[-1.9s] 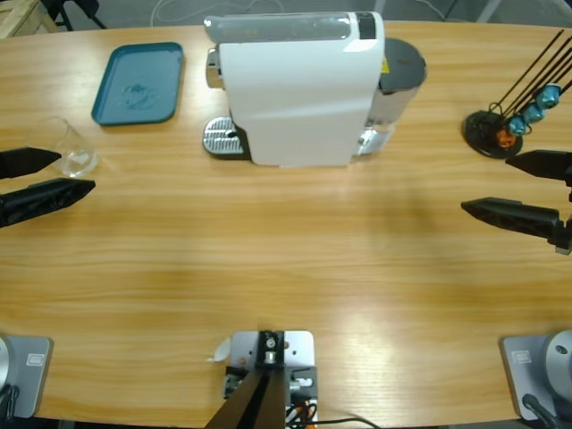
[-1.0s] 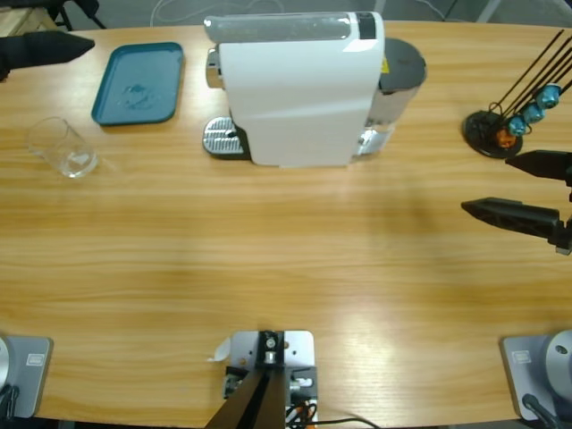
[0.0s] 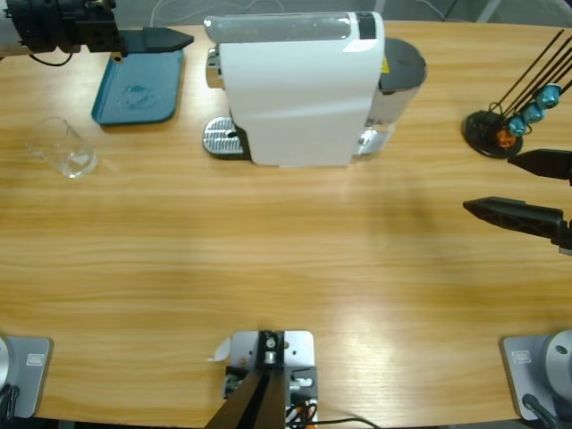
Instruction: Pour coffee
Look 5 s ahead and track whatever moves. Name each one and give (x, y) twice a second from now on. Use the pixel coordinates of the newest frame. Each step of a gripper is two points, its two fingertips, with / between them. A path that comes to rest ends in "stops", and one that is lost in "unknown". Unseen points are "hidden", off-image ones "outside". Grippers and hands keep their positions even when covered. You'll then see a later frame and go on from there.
silver coffee machine lever: (277, 28) (277, 28) (277, 27) (278, 27) (306, 18) (344, 7) stops
robot's left gripper: (165, 28)/outside (178, 22)/outside (182, 0)/(182, 0) (188, 13)/(188, 13) outside outside outside outside outside/(7, 137) outside/(17, 160) outside/(17, 160)
robot's right gripper: (493, 207)/(531, 167) (493, 207)/(531, 167) (493, 207)/(531, 167) (493, 207)/(531, 167) (493, 207)/(531, 167) (493, 207)/(531, 167) (496, 196)/(545, 156) (482, 175)/(527, 143) (528, 123)/(570, 118) outside (552, 97)/outside

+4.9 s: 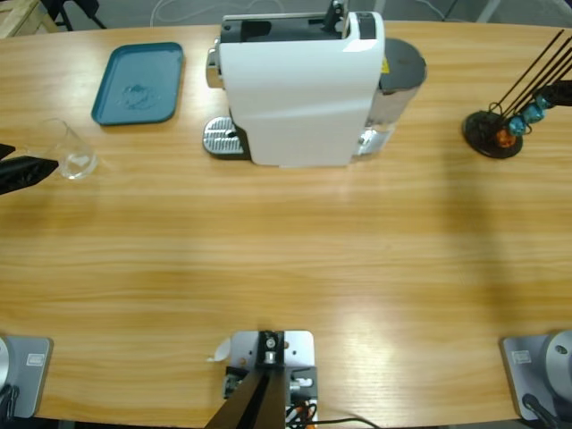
blue coffee capsule: (548, 96) (548, 96) (548, 96) (548, 96) (548, 96) (548, 96) (548, 96) hidden hidden hidden (283, 34)
robot's right gripper: (557, 97)/outside (541, 96)/outside (535, 102)/outside (547, 108)/(568, 111) (545, 108)/(569, 112) (554, 106)/(560, 107) (555, 105)/(560, 106) outside outside (479, 50)/(479, 50) (257, 11)/(257, 11)

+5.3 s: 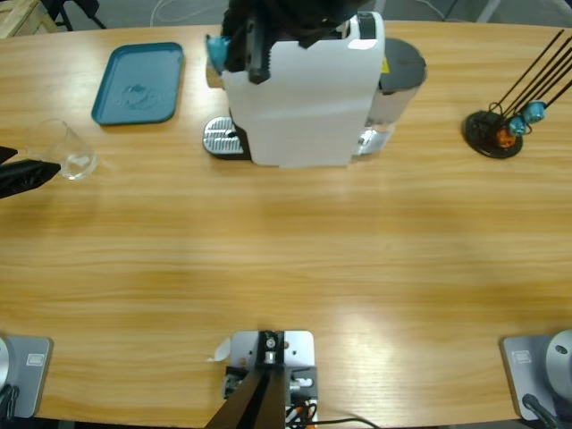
silver coffee machine lever: (344, 7) (344, 7) (344, 7) (344, 7) (344, 7) (345, 7) (347, 7) (346, 7) (342, 7) (332, 7) (317, 7)
blue coffee capsule: (220, 54) (221, 18) (232, 8) (243, 14) (247, 19) hidden hidden hidden hidden hidden hidden
robot's right gripper: (246, 41)/(246, 41) outside outside (265, 5)/(265, 5) (264, 47)/outside (268, 35)/outside outside outside outside outside outside

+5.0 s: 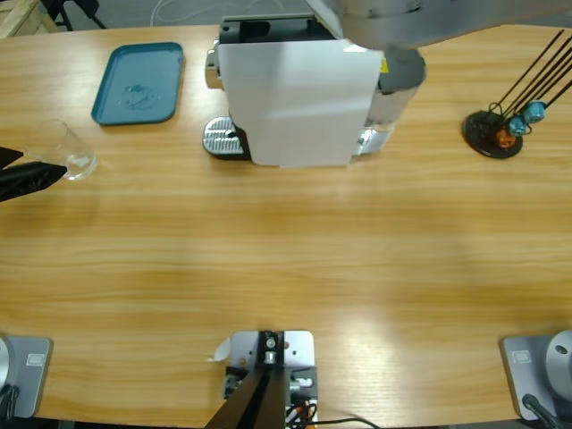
silver coffee machine lever: (317, 7) (292, 10) (279, 16) (277, 21) (277, 23) stops
robot's left gripper: outside/(29, 166) outside/(29, 166) outside/(29, 166) outside/(29, 166) outside/(32, 167) outside/(35, 168) outside/(36, 133) outside/(33, 129) outside/(57, 143) (15, 148)/(69, 139) (48, 142)/(63, 139)
robot's right gripper: outside outside outside (253, 10)/(253, 10) (244, 33)/(244, 33) (226, 53)/outside outside outside outside outside outside

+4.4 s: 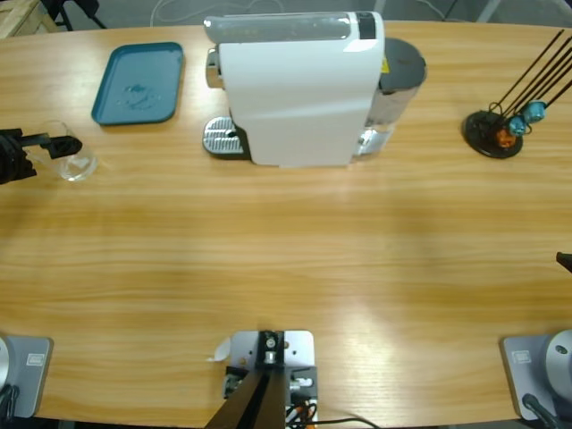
clear glass cup: (63, 148) (69, 149) (76, 150) (118, 135) (167, 115) (196, 111) (211, 116) stops
robot's left gripper: (13, 149)/(67, 140) (37, 143)/(67, 138) (60, 141)/(65, 141) (108, 117)/(112, 119) (159, 97)/(162, 100) (194, 98)/(197, 101) (199, 93)/(219, 114) (197, 90)/(228, 121) (182, 88)/(213, 121) (51, 70)/(87, 108) outside/(25, 193)
robot's right gripper: outside outside outside outside outside outside outside outside outside outside (535, 86)/(535, 86)

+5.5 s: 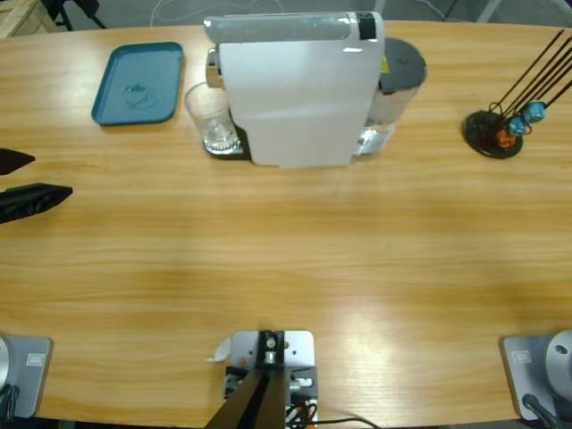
robot's right gripper: outside outside outside outside outside (378, 7)/(378, 7) (365, 11)/outside outside outside (512, 143)/(553, 87) (534, 217)/(569, 156)

